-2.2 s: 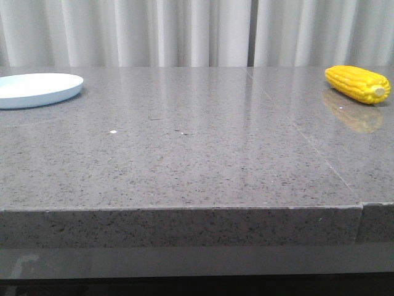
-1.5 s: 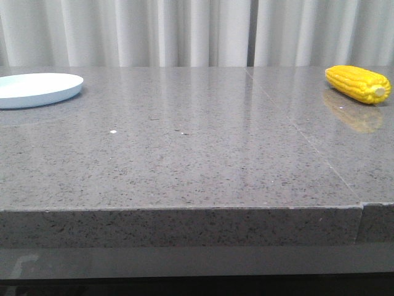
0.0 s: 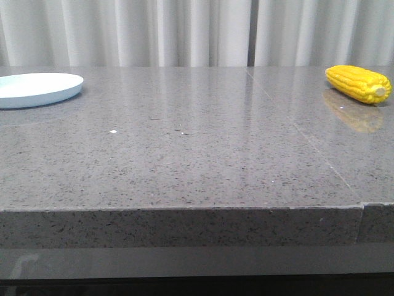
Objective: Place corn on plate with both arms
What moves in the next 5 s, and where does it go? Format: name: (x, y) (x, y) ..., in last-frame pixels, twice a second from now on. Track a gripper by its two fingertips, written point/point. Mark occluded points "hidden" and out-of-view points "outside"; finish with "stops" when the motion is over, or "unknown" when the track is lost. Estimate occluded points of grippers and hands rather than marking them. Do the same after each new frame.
light blue plate: (30, 91) (30, 91) (30, 91) (30, 91) (30, 91) (32, 90) (38, 90) (95, 81) (152, 72) (206, 65) (204, 85)
robot's left gripper: outside outside outside outside outside outside outside outside outside (152, 41)/(152, 41) (153, 80)/(155, 80)

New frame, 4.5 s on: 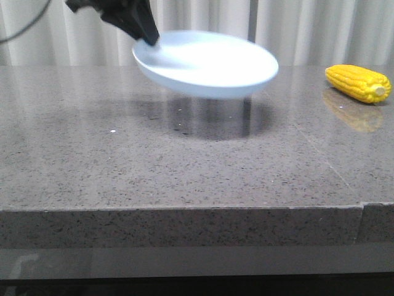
light blue plate: (206, 64) (204, 84) (203, 103) (203, 111) stops
robot's left gripper: (150, 36)/(151, 36) (154, 79)/(155, 79) (133, 64)/(155, 62) outside outside outside outside stops
robot's right gripper: outside outside outside outside outside outside outside (385, 34)/outside (341, 77)/(382, 74) (346, 82)/(371, 81) (343, 17)/(371, 15)

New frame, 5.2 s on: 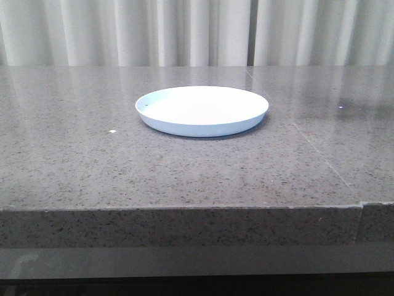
yellow corn cob: hidden (217, 14) (211, 49) (204, 85) (202, 100) stops
robot's right gripper: outside (214, 6)/(244, 7) (198, 89)/(225, 86) (193, 87)/(235, 82) outside outside outside outside stops

